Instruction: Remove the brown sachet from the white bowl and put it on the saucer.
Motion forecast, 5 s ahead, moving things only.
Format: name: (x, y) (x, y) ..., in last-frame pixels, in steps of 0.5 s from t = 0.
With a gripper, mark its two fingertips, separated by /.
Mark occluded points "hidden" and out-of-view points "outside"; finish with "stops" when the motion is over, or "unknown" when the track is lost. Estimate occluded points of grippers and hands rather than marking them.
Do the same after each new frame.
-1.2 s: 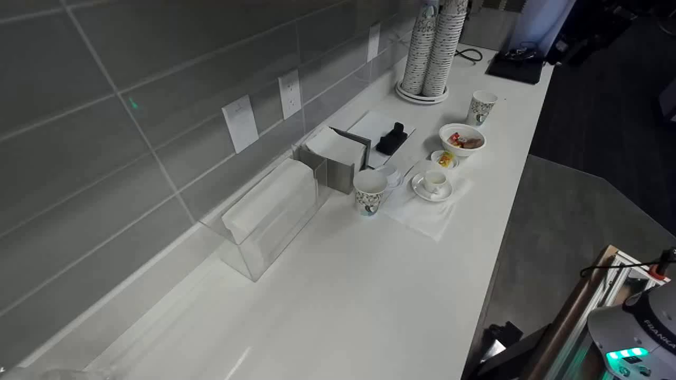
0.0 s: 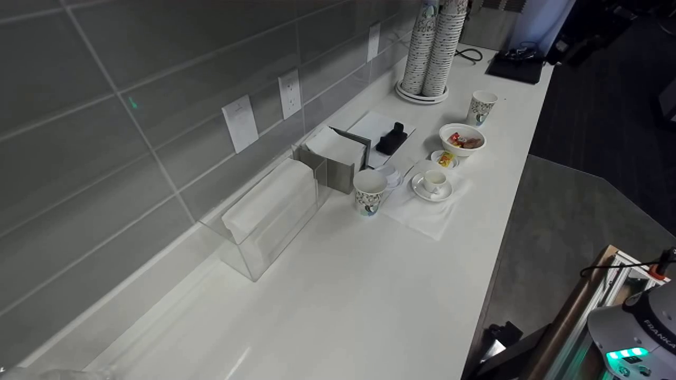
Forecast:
brown sachet: (472, 144) (472, 144) (472, 144) (472, 144) (472, 144) (472, 144) (472, 144) (472, 144) (472, 143) (471, 137) (467, 123)
gripper: (572, 65)/(551, 62) (539, 70)/(523, 80) (512, 92)/(502, 108) (506, 92)/(497, 108) (491, 101)/(487, 121) (476, 120)/(476, 139) (474, 131)/(475, 143) (470, 134)/(470, 139) (469, 139)/(469, 142) (471, 132)/(471, 132) (469, 113)/(469, 113)

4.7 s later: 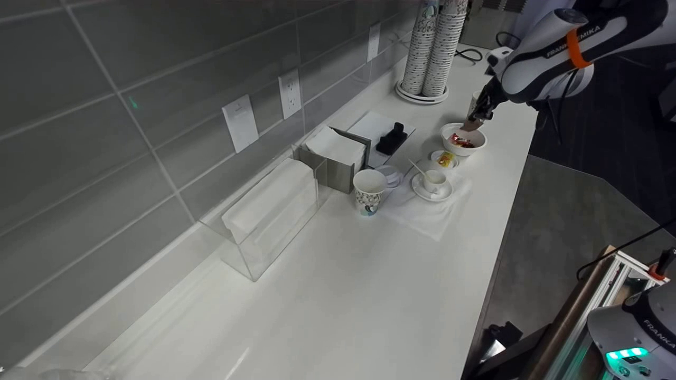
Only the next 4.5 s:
brown sachet: (471, 125) (465, 123) (471, 126) (464, 128) (453, 136) (455, 140) (463, 142) (456, 155) (449, 168) (446, 175)
gripper: (471, 120)/(471, 120) (466, 117)/(466, 117) (472, 121)/(472, 121) (465, 121)/(465, 122) (453, 131)/(453, 131) (455, 128)/(452, 135) (478, 116)/(470, 131) (482, 112)/(470, 128) (495, 124)/(485, 138) (531, 102)/(519, 115)

